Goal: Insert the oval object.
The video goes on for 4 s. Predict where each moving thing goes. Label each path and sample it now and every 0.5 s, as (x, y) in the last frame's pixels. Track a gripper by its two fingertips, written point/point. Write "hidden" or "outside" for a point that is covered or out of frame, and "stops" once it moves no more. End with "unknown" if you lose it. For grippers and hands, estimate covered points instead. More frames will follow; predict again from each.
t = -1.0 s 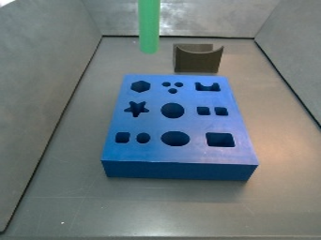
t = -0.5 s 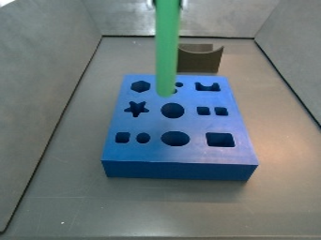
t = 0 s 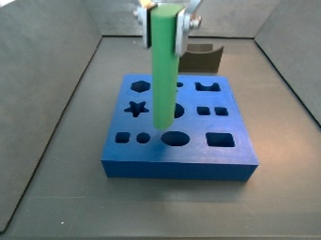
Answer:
green oval peg: (165, 68) (161, 84) (160, 90) (167, 96) (175, 99) (177, 98) (181, 95) (184, 94) (174, 101)
gripper: (180, 51)/(150, 45) (172, 70)/(149, 59) (163, 83)/(151, 67) (170, 89)/(165, 72) (170, 90)/(173, 73) (173, 89)/(177, 72) (176, 86)/(181, 69) (179, 84)/(184, 68) (167, 96)/(173, 79)

